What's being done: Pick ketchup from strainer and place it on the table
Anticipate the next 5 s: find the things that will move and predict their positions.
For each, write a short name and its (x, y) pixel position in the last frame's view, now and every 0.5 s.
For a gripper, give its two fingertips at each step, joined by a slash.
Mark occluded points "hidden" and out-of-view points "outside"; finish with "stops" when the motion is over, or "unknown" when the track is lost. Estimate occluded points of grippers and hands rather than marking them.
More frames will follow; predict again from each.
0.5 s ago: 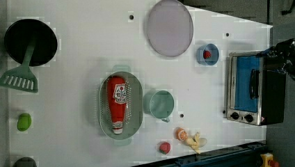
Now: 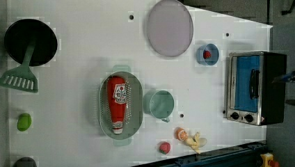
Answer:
red ketchup bottle: (117, 102) (117, 102) (117, 102) (117, 102) (117, 102) (118, 103) (119, 105) (120, 107) (130, 103) (160, 87) (189, 71)
black robot gripper: (272, 82)/(286, 81) (226, 90)/(238, 90) (180, 99)/(189, 99) (142, 108)/(151, 109) (116, 117)/(127, 119) (110, 111)/(123, 112) (111, 108)/(124, 109) (112, 105)/(125, 106) (122, 98)/(136, 99) (152, 81)/(166, 84) (182, 65)/(196, 68)

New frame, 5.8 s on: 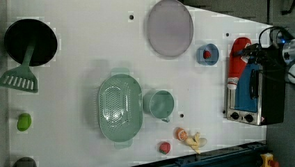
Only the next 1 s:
red ketchup bottle: (238, 61) (212, 78) (192, 85)
black robot gripper: (233, 54)/(246, 58) (207, 72)/(218, 75) (186, 79)/(197, 82)

